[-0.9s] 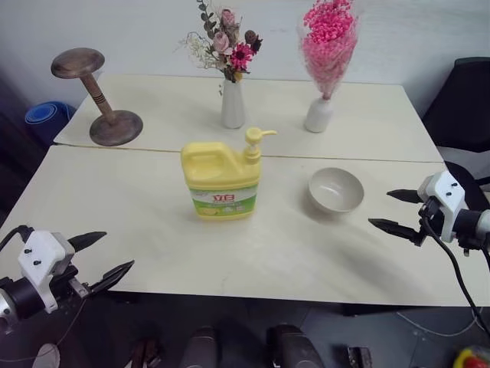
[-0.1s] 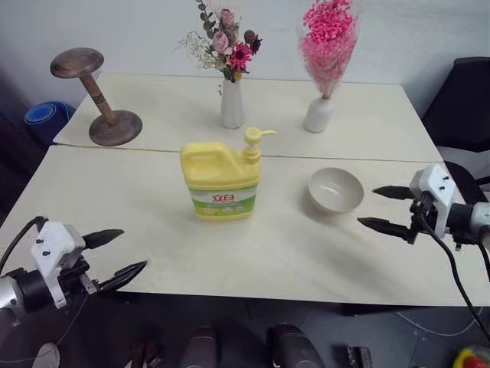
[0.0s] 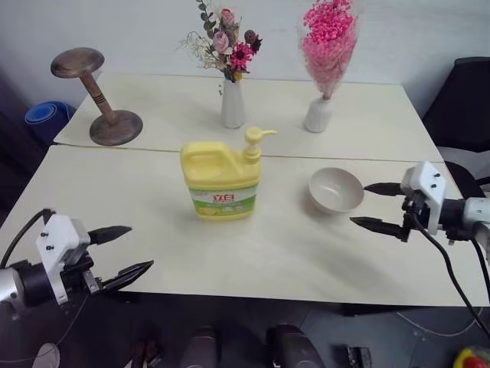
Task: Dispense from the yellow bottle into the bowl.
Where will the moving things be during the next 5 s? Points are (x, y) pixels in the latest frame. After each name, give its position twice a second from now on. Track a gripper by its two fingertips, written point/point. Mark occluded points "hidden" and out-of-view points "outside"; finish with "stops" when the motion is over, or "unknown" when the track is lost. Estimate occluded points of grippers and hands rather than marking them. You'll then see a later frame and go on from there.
beige bowl: (336, 191) (338, 185) (340, 180) (341, 179) (330, 174) (301, 152) (288, 139) (275, 130) stops
left gripper: (132, 228)/(154, 261) (160, 211)/(173, 253) (181, 194)/(188, 244) (183, 188)/(190, 237) (173, 164)/(184, 212) (161, 89)/(171, 111) (205, 97)/(210, 105) (234, 115)/(236, 120) (243, 122)/(245, 126) stops
right gripper: (364, 188)/(349, 219) (339, 192)/(327, 215) (322, 189)/(312, 206) (330, 192)/(324, 202) (325, 190)/(317, 197) (307, 171)/(299, 182) (298, 160)/(294, 171) (285, 152)/(283, 163) stops

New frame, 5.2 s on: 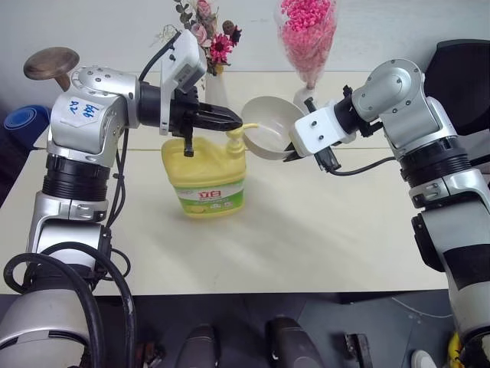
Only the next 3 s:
beige bowl: (273, 128) (273, 129) (274, 129) (286, 137) (303, 157) (319, 177) (325, 186)
left gripper: (241, 121)/(243, 125) (240, 113)/(242, 117) (238, 104)/(240, 107) (222, 74)/(225, 79) (170, 117)/(180, 139) (119, 161)/(134, 199) (90, 182)/(108, 225)
right gripper: (284, 150)/(283, 162) (285, 151)/(283, 162) (286, 151)/(284, 162) (298, 158)/(295, 169) (327, 160)/(324, 177) (357, 161)/(353, 184) (387, 158)/(382, 183)

